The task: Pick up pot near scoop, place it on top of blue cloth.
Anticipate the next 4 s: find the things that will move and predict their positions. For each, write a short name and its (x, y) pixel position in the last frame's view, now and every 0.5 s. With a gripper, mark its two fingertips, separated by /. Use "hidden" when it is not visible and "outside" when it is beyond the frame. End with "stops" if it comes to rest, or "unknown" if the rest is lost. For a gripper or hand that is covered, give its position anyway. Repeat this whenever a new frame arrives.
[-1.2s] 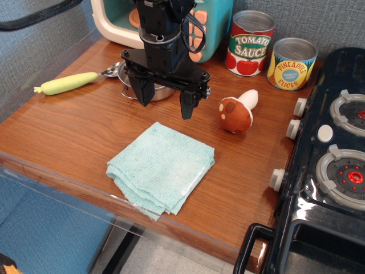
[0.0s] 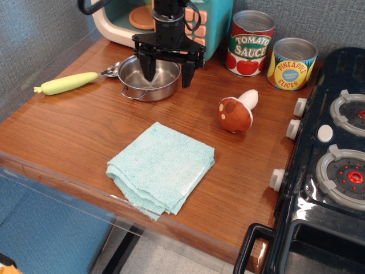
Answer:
small steel pot: (149, 78) (145, 77) (132, 70) (124, 85) (126, 115) (130, 139) (133, 154) (140, 158) (145, 158)
black robot gripper: (149, 81)/(186, 87) (158, 88)/(179, 93) (155, 80)/(167, 84) (153, 96)/(163, 101) (156, 132)/(167, 137) (159, 160)/(169, 166) (160, 177)/(170, 182) (166, 181)/(176, 188) (171, 181)/(180, 187)

